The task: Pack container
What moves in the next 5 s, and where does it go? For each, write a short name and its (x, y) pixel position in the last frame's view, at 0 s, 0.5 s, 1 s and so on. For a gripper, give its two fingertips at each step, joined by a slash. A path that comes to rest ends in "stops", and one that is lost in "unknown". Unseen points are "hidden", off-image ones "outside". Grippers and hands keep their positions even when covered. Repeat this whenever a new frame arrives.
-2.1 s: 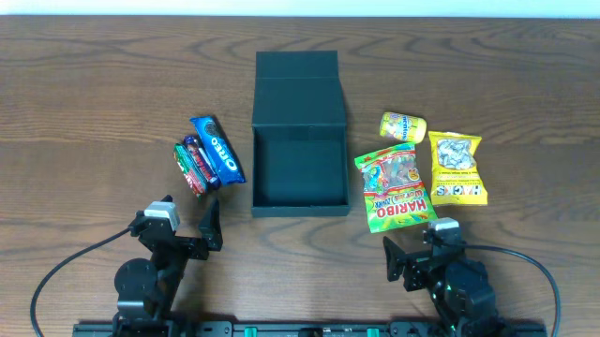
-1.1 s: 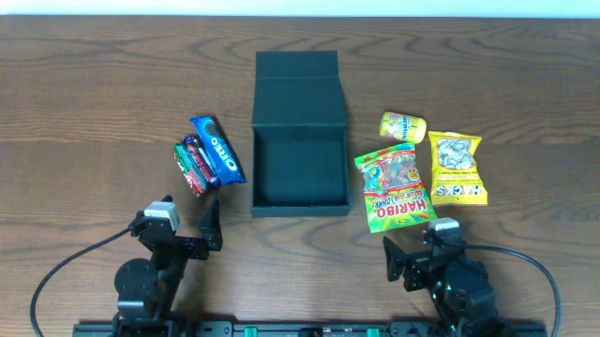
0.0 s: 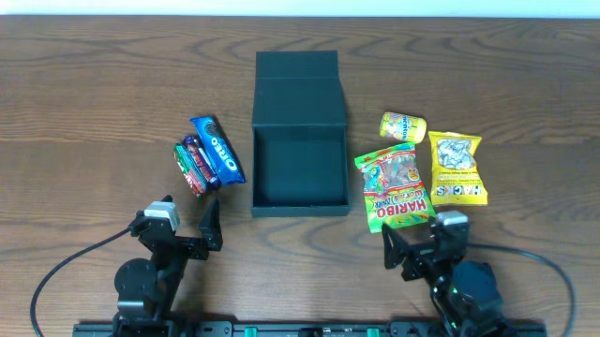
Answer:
green Haribo bag: (395, 187) (395, 187) (395, 187) (395, 187) (395, 172) (379, 143) (308, 159) (289, 169) stops
robot's right gripper: (385, 226)/(427, 220) (374, 226)/(405, 223) (379, 182)/(424, 187) (382, 185)/(405, 187) (394, 183)/(394, 183) (394, 124)/(394, 124) (300, 154)/(300, 154) (262, 140)/(302, 152) (326, 127)/(328, 127) (318, 158)/(318, 158) (308, 171)/(308, 171)

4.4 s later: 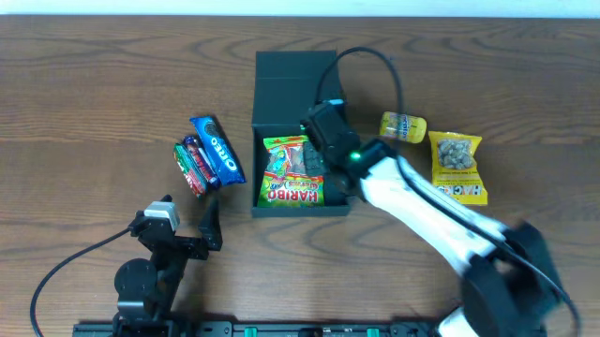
green Haribo bag: (292, 172) (290, 173) (288, 174) (280, 179) (289, 181) stops
robot's left gripper: (174, 190)/(219, 198) (174, 190)/(220, 198) (174, 190)/(220, 198) (174, 190)/(219, 198) (174, 191)/(219, 198) (174, 194)/(217, 196) (177, 147)/(220, 139) (221, 152)/(252, 134) (211, 153)/(240, 130) (212, 149)/(237, 128) (218, 149)/(235, 136)
robot's right gripper: (322, 150)/(322, 150) (317, 169)/(317, 169) (303, 176)/(303, 176) (301, 191)/(301, 191) (331, 172)/(331, 172) (346, 139)/(346, 139) (363, 130)/(363, 130) (367, 141)/(367, 141) stops

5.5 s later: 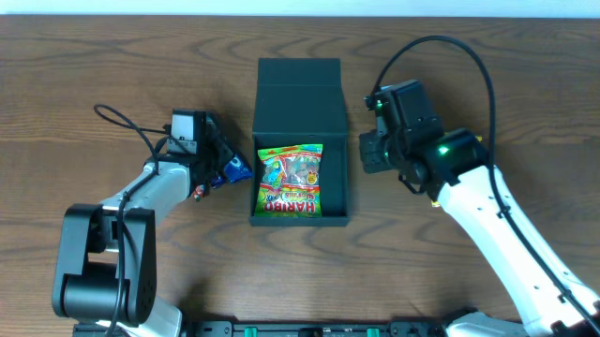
blue Oreo pack: (223, 150) (242, 129) (303, 152) (331, 175) (335, 179) stops
yellow Hacks bag: (457, 168) (457, 168) (457, 168) (457, 168) (457, 168) (457, 168) (457, 168) (461, 164) (445, 144) (343, 159) (290, 178)
robot's left gripper: (224, 145)/(232, 139) (239, 117)/(250, 114) (318, 148)/(330, 149) (338, 167)/(361, 167) (312, 162)/(348, 160) (208, 149)/(244, 132) (207, 149)/(244, 131) (207, 149)/(245, 131) (207, 146)/(244, 127) (177, 133)/(215, 109) (176, 143)/(214, 119)
robot's right gripper: (372, 143)/(372, 143) (429, 142)/(429, 142) (441, 143)/(441, 143) (437, 145)/(437, 145) (437, 145)/(437, 145) (437, 135)/(438, 136) (437, 149)/(464, 159) (457, 165)/(458, 165) (449, 157)/(449, 157) (337, 153)/(337, 153) (280, 186)/(280, 186)

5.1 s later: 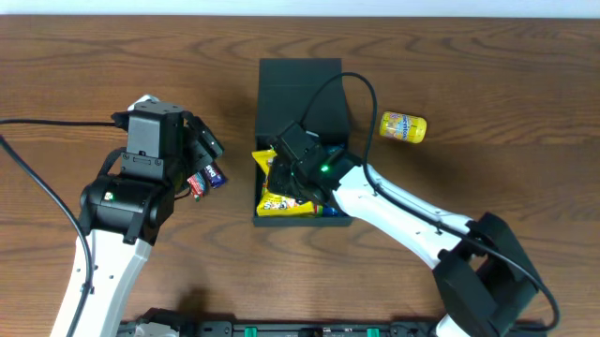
yellow Mentos bottle: (403, 127) (403, 127) (403, 127) (403, 127) (401, 127) (393, 121) (382, 110) (331, 148) (319, 162) (318, 169) (316, 177)
robot's left gripper: (178, 143)/(215, 120) (177, 148)/(216, 125) (177, 149)/(216, 126) (177, 151)/(216, 128) (177, 150)/(216, 126) (177, 150)/(216, 126) (177, 151)/(216, 127) (177, 154)/(216, 130) (176, 159)/(216, 135) (174, 156)/(214, 133) (203, 163)/(231, 143)
robot's right gripper: (273, 182)/(283, 185) (267, 154)/(300, 155) (370, 104)/(417, 93) (397, 129)/(430, 99) (392, 145)/(417, 114) (395, 141)/(409, 125) (370, 123)/(389, 118) (312, 155)/(336, 156) (301, 171)/(339, 175) (345, 131)/(386, 140) (368, 138)/(408, 146)

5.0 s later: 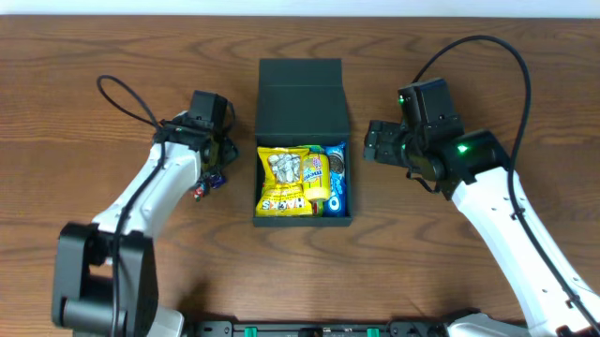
dark blue Dairy Milk bar: (203, 160) (207, 158) (214, 154) (220, 150) hidden (336, 182) stops
robot's left gripper: (203, 163)/(231, 143) (212, 167)/(233, 150) (218, 159)/(222, 156) (239, 140)/(244, 137) (331, 167)/(337, 167) (332, 177)/(372, 183) (196, 174)/(242, 154) (178, 196)/(204, 168) (192, 196)/(214, 176) (196, 194)/(214, 181) (198, 187)/(217, 175)
robot's right gripper: (368, 138)/(408, 146) (369, 140)/(410, 147) (371, 140)/(413, 147) (404, 136)/(446, 149) (410, 140)/(454, 154) stops

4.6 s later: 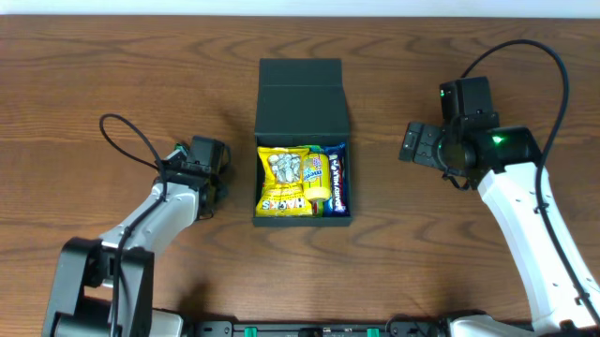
red and green KitKat bar: (190, 170) hidden hidden hidden hidden (291, 137) (293, 145) stops
robot's left gripper: (197, 195)/(214, 182) (198, 186)/(217, 175) (204, 177)/(208, 175) (225, 133)/(229, 133) (279, 127)/(280, 131) (283, 132)/(283, 137) (277, 110)/(287, 154) (242, 100)/(243, 101) (233, 122)/(234, 122) (263, 113)/(263, 112) (271, 100)/(271, 99)
robot's right gripper: (409, 143)/(456, 157) (409, 143)/(456, 157) (409, 143)/(456, 157) (420, 140)/(466, 157) (420, 140)/(467, 157) (419, 137)/(466, 155) (420, 136)/(466, 153) (402, 126)/(402, 126) (355, 133)/(355, 133) (343, 130)/(343, 130) (340, 113)/(340, 113)

